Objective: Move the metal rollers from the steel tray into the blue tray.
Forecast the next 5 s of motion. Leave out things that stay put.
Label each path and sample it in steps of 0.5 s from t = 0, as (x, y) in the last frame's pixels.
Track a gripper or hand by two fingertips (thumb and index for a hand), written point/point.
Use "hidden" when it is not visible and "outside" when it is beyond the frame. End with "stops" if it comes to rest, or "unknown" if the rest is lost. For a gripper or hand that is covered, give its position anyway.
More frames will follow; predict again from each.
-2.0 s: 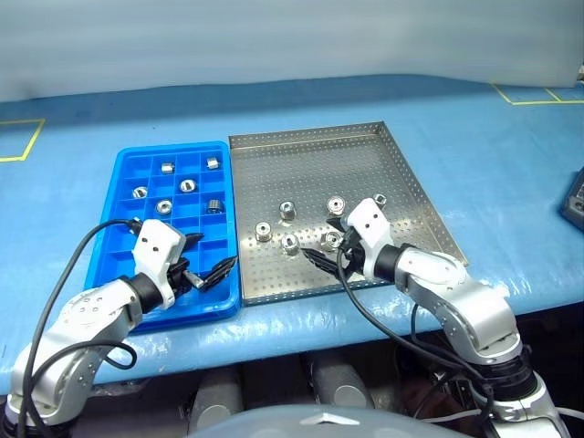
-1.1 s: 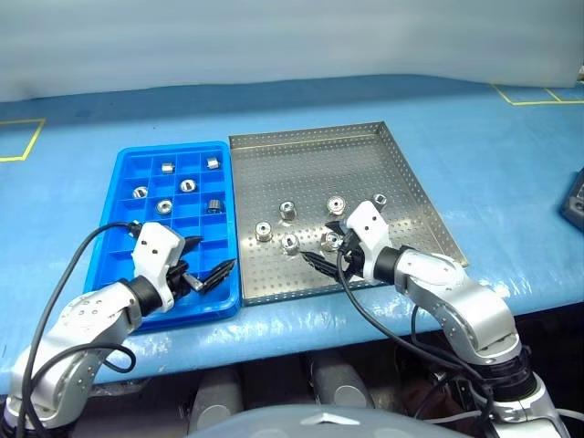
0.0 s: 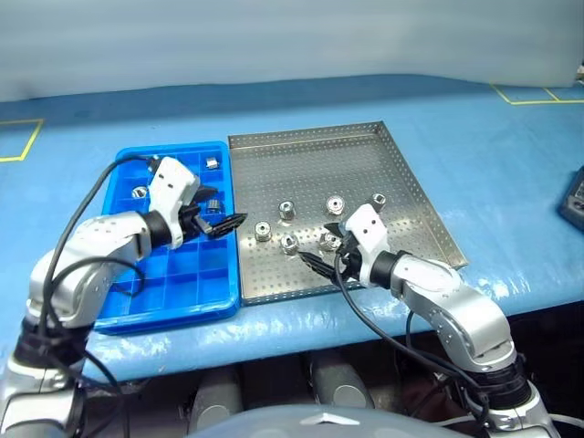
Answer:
metal roller: (287, 211) (280, 211) (268, 211) (258, 192) (201, 186) (142, 213) hidden hidden hidden hidden hidden
metal roller: (263, 232) (256, 233) (245, 234) (241, 235) (252, 233) (266, 231) (264, 231) (260, 232) (248, 233) (240, 235) (240, 215)
metal roller: (289, 244) (283, 244) (273, 244) (268, 245) (279, 244) (292, 244) (291, 244) (287, 244) (276, 244) (267, 244) (266, 245)
metal roller: (335, 205) (328, 204) (315, 203) (311, 202) (324, 203) (339, 206) (337, 206) (332, 205) (319, 203) (309, 202) (307, 201)
metal roller: (329, 242) (324, 240) (313, 238) (309, 237) hidden hidden hidden (327, 241) (317, 238) (308, 237) (306, 237)
metal roller: (377, 203) (369, 200) (355, 196) (350, 194) (364, 198) (380, 203) (378, 203) (373, 202) (360, 197) (349, 194) (346, 193)
left gripper: (218, 190)/(247, 214) (264, 177)/(287, 197) (266, 198)/(285, 214) (263, 185)/(277, 195) (203, 179)/(219, 184) (136, 207)/(154, 206) (144, 192)/(172, 193) (178, 153)/(222, 162) (248, 214)/(266, 233) (243, 225)/(245, 248) (244, 208)/(249, 224)
right gripper: (297, 252)/(324, 225) (295, 247)/(322, 222) (296, 246)/(325, 221) (294, 243)/(324, 218) (285, 245)/(314, 218) (276, 249)/(303, 220) (279, 251)/(306, 223) (284, 249)/(312, 223) stops

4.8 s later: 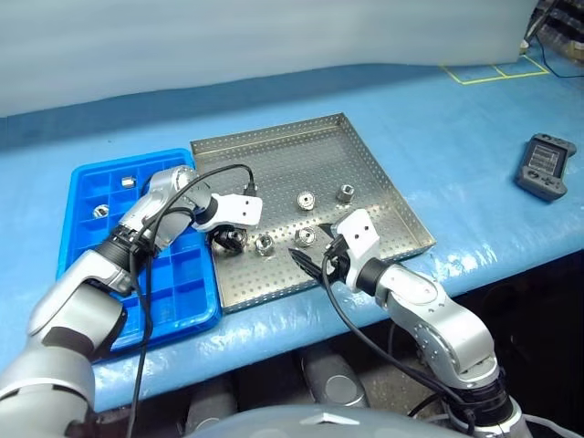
metal roller: hidden (101, 255) (130, 237) (152, 224) hidden (125, 239) (114, 247) (103, 254) (115, 247) (149, 228) hidden
metal roller: (236, 237) (245, 182) (201, 214) (163, 244) hidden hidden hidden hidden hidden (184, 250) hidden
metal roller: (265, 245) (267, 245) hidden hidden hidden (284, 243) (269, 227) (255, 212) (209, 213) (153, 256) (129, 279)
metal roller: (306, 201) (309, 202) (333, 206) (352, 209) (349, 208) (329, 203) (320, 202) (310, 201) (321, 204) (350, 210) (358, 211)
metal roller: (305, 237) (308, 237) (328, 241) (345, 244) (343, 243) (325, 239) (317, 238) (309, 238) (318, 239) (344, 245) hidden
metal roller: (345, 193) (349, 194) (374, 202) (394, 209) (391, 208) (370, 200) (360, 197) (350, 195) (361, 199) (393, 210) (401, 212)
left gripper: (240, 230)/(241, 248) (249, 175)/(260, 187) (198, 207)/(214, 211) (155, 236)/(176, 235) (146, 218)/(195, 219) (263, 197)/(291, 222) (256, 197)/(279, 217) (249, 197)/(267, 213) (205, 206)/(224, 214) (146, 249)/(170, 252) (145, 241)/(179, 247)
right gripper: (288, 248)/(318, 224) (282, 245)/(312, 219) (258, 257)/(282, 224) (238, 269)/(255, 229) (248, 262)/(269, 224) (293, 250)/(321, 223) (288, 249)/(317, 222) (282, 249)/(312, 222) (265, 254)/(291, 223) (240, 268)/(260, 229) (250, 251)/(273, 217)

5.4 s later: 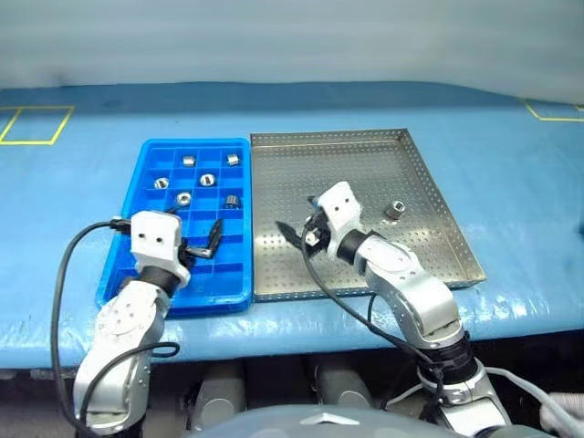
metal roller: hidden (130, 237) (126, 239) (129, 237) (133, 235) (138, 232) (141, 230) (148, 226) (165, 219) (180, 212) (180, 212)
metal roller: hidden (156, 265) (153, 267) (156, 265) (159, 263) (164, 261) (166, 259) hidden hidden (199, 243) (200, 242)
metal roller: (127, 287) (114, 303) (111, 305) (114, 303) (117, 301) (121, 297) (123, 296) (129, 291) (135, 286) hidden (156, 272)
metal roller: (352, 210) (333, 207) (314, 196) (292, 190) (291, 197) (296, 201) (295, 200) (269, 184) (236, 181) (231, 209) (231, 220)
metal roller: hidden (329, 241) (325, 240) (329, 241) (330, 242) hidden hidden hidden hidden (369, 255) hidden
metal roller: (395, 210) (381, 203) hidden (376, 202) (379, 204) (384, 205) (387, 206) (394, 209) (411, 217) (426, 224) (427, 224)
left gripper: (175, 208)/(221, 219) (237, 211)/(276, 233) (261, 228)/(297, 255) (263, 230)/(299, 258) (261, 232)/(297, 258) (257, 233)/(293, 259) (253, 233)/(290, 257) (229, 230)/(268, 247) (193, 235)/(237, 243) (178, 244)/(225, 249) (194, 233)/(240, 243)
right gripper: (276, 221)/(308, 197) (312, 204)/(349, 193) (313, 204)/(351, 194) (311, 206)/(348, 195) (294, 192)/(330, 184) (279, 191)/(314, 184) (283, 199)/(307, 192) (261, 186)/(278, 177) (229, 185)/(245, 174) (214, 210)/(237, 193) (223, 192)/(252, 170)
white-gloved human hand: (544, 422)/(542, 408) (435, 239)/(433, 229) (319, 193)/(309, 182) (335, 175)/(325, 169) (397, 144)/(388, 151) outside outside outside outside outside outside

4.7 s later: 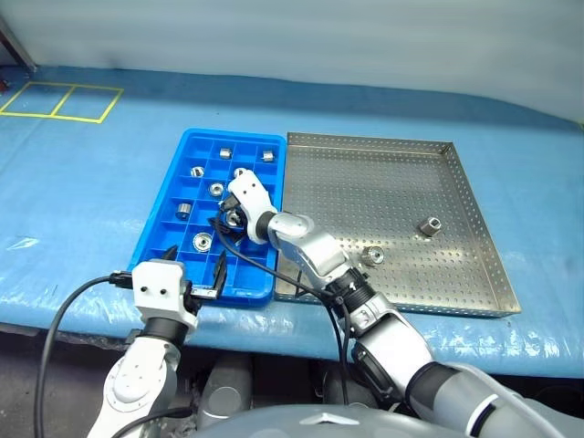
metal roller: (183, 211) (177, 213) (144, 227) (141, 229) (141, 229) (141, 229) (141, 229) (142, 229) (145, 227) (165, 217) (176, 212)
metal roller: (203, 242) (198, 243) (169, 257) (165, 258) (165, 258) (165, 258) (165, 258) (167, 258) (169, 256) (186, 247) (196, 243)
metal roller: hidden (156, 272) (129, 293) (125, 295) (126, 295) (126, 294) (127, 294) (127, 293) (130, 291) hidden (157, 271)
metal roller: (234, 218) (230, 221) (200, 229) (197, 230) (197, 230) (198, 230) (198, 230) (199, 229) (202, 228) (219, 222) (228, 220)
metal roller: (372, 256) hidden (343, 243) (339, 243) (332, 202) (331, 202) (330, 202) (330, 201) (311, 187) (241, 194) (240, 223)
metal roller: (430, 226) (425, 223) (392, 207) (386, 207) (386, 207) (386, 207) (387, 206) (388, 207) (391, 208) (410, 216) (422, 222)
left gripper: (177, 245)/(224, 250) (205, 225)/(251, 238) (235, 222)/(276, 241) (238, 221)/(278, 241) (238, 221)/(278, 241) (238, 221)/(277, 240) (237, 221)/(276, 240) (236, 223)/(275, 241) (224, 226)/(265, 240) (188, 240)/(234, 247) (185, 251)/(232, 259)
right gripper: (209, 219)/(237, 197) (233, 173)/(262, 152) (312, 202)/(347, 191) (318, 236)/(352, 225) (314, 238)/(348, 225) (310, 217)/(346, 206) (307, 196)/(344, 187) (314, 199)/(342, 193) (301, 189)/(320, 182) (233, 198)/(250, 186) (230, 228)/(247, 214)
white-gloved human hand: outside outside (538, 313)/(542, 299) (336, 217)/(328, 215) (323, 201)/(326, 191) outside outside outside outside outside outside

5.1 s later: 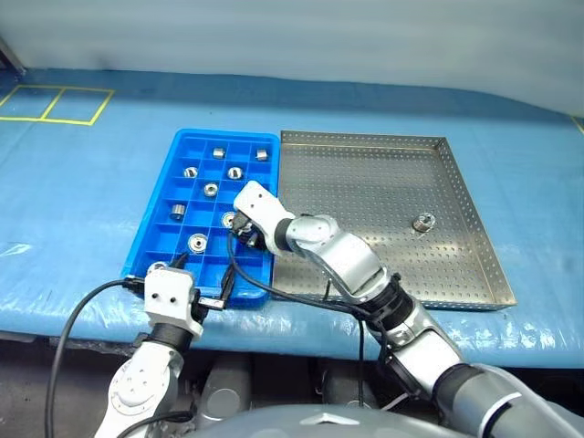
metal roller: (178, 212) (180, 212) (170, 217) (143, 230) (143, 230) (146, 229) (147, 228) (156, 224) (175, 215) (186, 212) (183, 212)
metal roller: (197, 243) (199, 243) (191, 246) (167, 260) (167, 260) (170, 258) (171, 257) (179, 253) (196, 245) (205, 242) (203, 242)
metal roller: (157, 271) (160, 270) (151, 277) (130, 295) (130, 295) (132, 293) (133, 293) (139, 288) (157, 276) (166, 269) (164, 270)
metal roller: (229, 220) (231, 220) (224, 222) (200, 230) (200, 230) (202, 229) (203, 229) (211, 226) (227, 222) (237, 220) (235, 220)
metal roller: (244, 229) (248, 245) (247, 249) (221, 250) (222, 250) (229, 252) (228, 250) (236, 249) hidden hidden (256, 242)
metal roller: (423, 223) (425, 224) (413, 218) hidden hidden hidden hidden (278, 172) (232, 226) (225, 269) (226, 269)
left gripper: (186, 253)/(234, 261) (194, 250)/(240, 265) (208, 235)/(253, 250) (225, 227)/(266, 245) (225, 227)/(266, 245) (223, 228)/(264, 245) (223, 229)/(264, 246) (191, 242)/(236, 250) (170, 280)/(218, 287) (172, 284)/(221, 293) (177, 270)/(225, 282)
right gripper: (234, 234)/(251, 220) (232, 251)/(254, 229) (276, 172)/(309, 155) (349, 176)/(386, 176) (357, 192)/(395, 194) (361, 200)/(398, 203) (373, 198)/(396, 203) (283, 177)/(304, 170) (221, 233)/(240, 217) (212, 275)/(224, 248) (224, 264)/(244, 234)
white-gloved human hand: outside outside outside outside outside outside outside outside outside (516, 392)/(527, 378) (233, 203)/(230, 186)

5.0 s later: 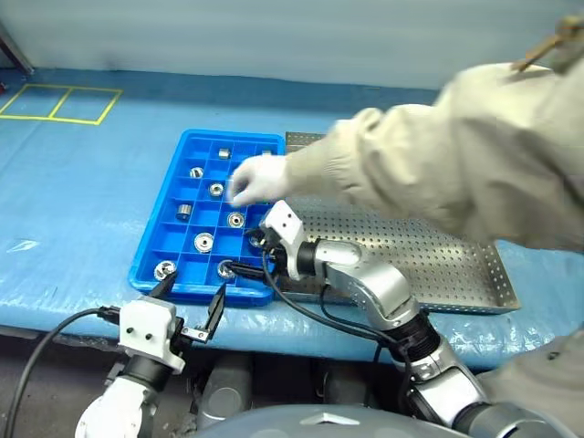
metal roller: (183, 212) (176, 214) hidden (361, 218) (358, 215) hidden (327, 208) (288, 187) (248, 179) (237, 188) (225, 196)
metal roller: (203, 242) (197, 245) (195, 245) (195, 246) (192, 247) (184, 251) (179, 253) (186, 250) (197, 245) hidden hidden
metal roller: (164, 270) (158, 275) (156, 276) (156, 276) (153, 278) (145, 283) (139, 288) (147, 282) (158, 275) (180, 262) (203, 250)
metal roller: (235, 220) (229, 221) (227, 222) (227, 222) (224, 222) (216, 225) (210, 227) (218, 224) (229, 221) (253, 218) (276, 215)
metal roller: (256, 242) (251, 244) (250, 245) (250, 245) (247, 246) (239, 247) (235, 248) (241, 247) (252, 245) hidden hidden
metal roller: (226, 269) (221, 273) (219, 273) (219, 273) (216, 274) (209, 278) (206, 280) (212, 277) (221, 273) (240, 268) (259, 263)
left gripper: (177, 270)/(225, 282) (185, 267)/(231, 284) (186, 267)/(231, 283) (188, 266)/(233, 282) (190, 262)/(235, 280) (197, 257)/(240, 277) (202, 253)/(243, 272) (178, 261)/(224, 272) (146, 269)/(196, 271) (131, 282)/(185, 279) (116, 294)/(174, 286)
right gripper: (224, 264)/(244, 234) (229, 262)/(251, 229) (229, 261)/(250, 229) (231, 249)/(253, 218) (251, 195)/(282, 177) (311, 184)/(347, 179) (312, 206)/(344, 200) (276, 189)/(301, 180) (240, 184)/(257, 172) (229, 193)/(245, 180) (219, 203)/(233, 188)
white-gloved human hand: (233, 203)/(230, 186) (174, 218)/(167, 206) (265, 171)/(267, 156) (390, 196)/(399, 186) outside outside outside outside outside outside outside

